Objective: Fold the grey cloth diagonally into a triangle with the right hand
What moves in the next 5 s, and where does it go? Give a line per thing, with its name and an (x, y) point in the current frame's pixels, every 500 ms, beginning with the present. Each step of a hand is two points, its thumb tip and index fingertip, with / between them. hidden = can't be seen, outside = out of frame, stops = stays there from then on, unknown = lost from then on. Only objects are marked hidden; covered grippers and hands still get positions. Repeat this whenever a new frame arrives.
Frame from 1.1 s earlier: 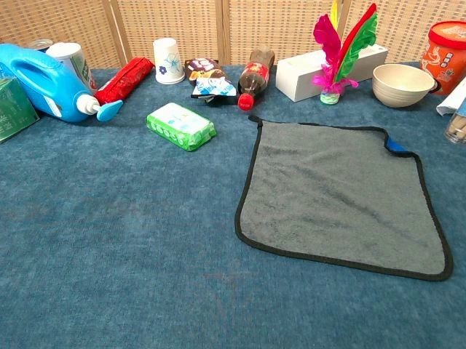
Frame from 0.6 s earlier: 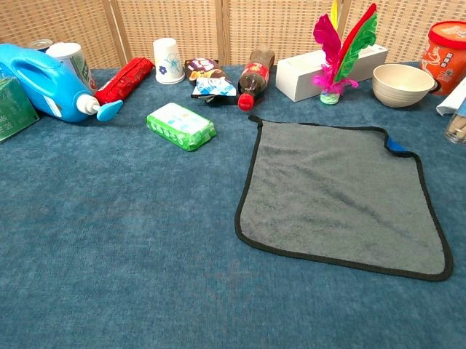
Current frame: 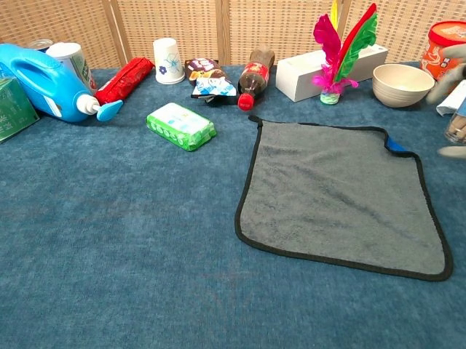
grey and blue cloth: (340, 196) (340, 196) (340, 196) (340, 196) (340, 196) (340, 196) (341, 195) (340, 196) (339, 196) (336, 199) (331, 204)
right robot hand: (440, 151)/(429, 100) (397, 153)/(391, 111) (388, 153)/(384, 116) (392, 154)/(388, 117) (398, 157)/(395, 123) (398, 153)/(401, 134) (396, 145)/(403, 137) (386, 148)/(392, 142) (368, 143)/(375, 136) (354, 146)/(360, 138) (336, 161)/(342, 152)

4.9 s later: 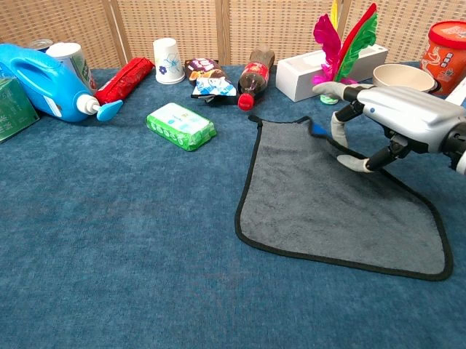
grey and blue cloth: (332, 203) (328, 207) (326, 208) (325, 207) (323, 208) (320, 209) (318, 211) stops
right robot hand: (339, 158)/(344, 149) (328, 174)/(333, 163) (321, 190)/(326, 179) (316, 215)/(321, 205) (302, 224)/(308, 214) (288, 241)/(293, 231) (275, 242)/(280, 232) (274, 242)/(279, 233) (252, 250)/(258, 231) (288, 216)/(290, 189) (373, 159)/(364, 112)

